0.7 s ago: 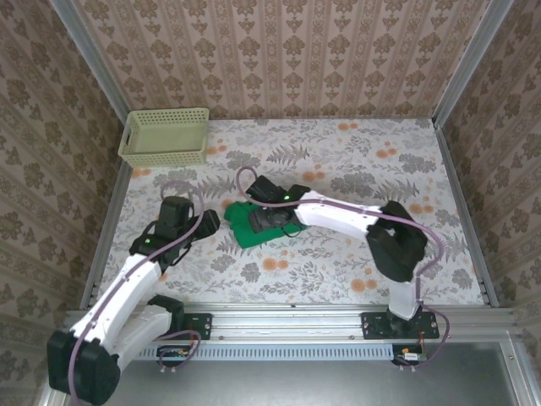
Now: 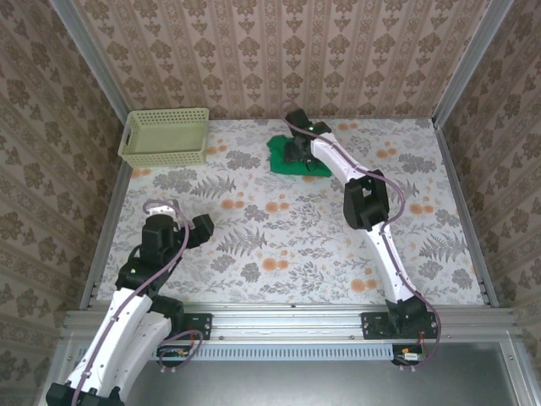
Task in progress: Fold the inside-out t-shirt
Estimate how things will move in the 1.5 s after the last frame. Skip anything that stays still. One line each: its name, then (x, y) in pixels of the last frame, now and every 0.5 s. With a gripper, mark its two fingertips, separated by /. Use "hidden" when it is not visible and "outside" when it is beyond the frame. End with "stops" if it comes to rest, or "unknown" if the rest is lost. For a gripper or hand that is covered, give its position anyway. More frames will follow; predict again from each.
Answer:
green t-shirt: (298, 157) (303, 145) stops
robot's left gripper: (180, 227)/(206, 218) (180, 225)/(207, 218) (163, 202)/(194, 192) (163, 198)/(193, 196)
robot's right gripper: (292, 158)/(314, 157) (293, 144)/(317, 141) (296, 109)/(325, 106) (356, 169)/(389, 169)

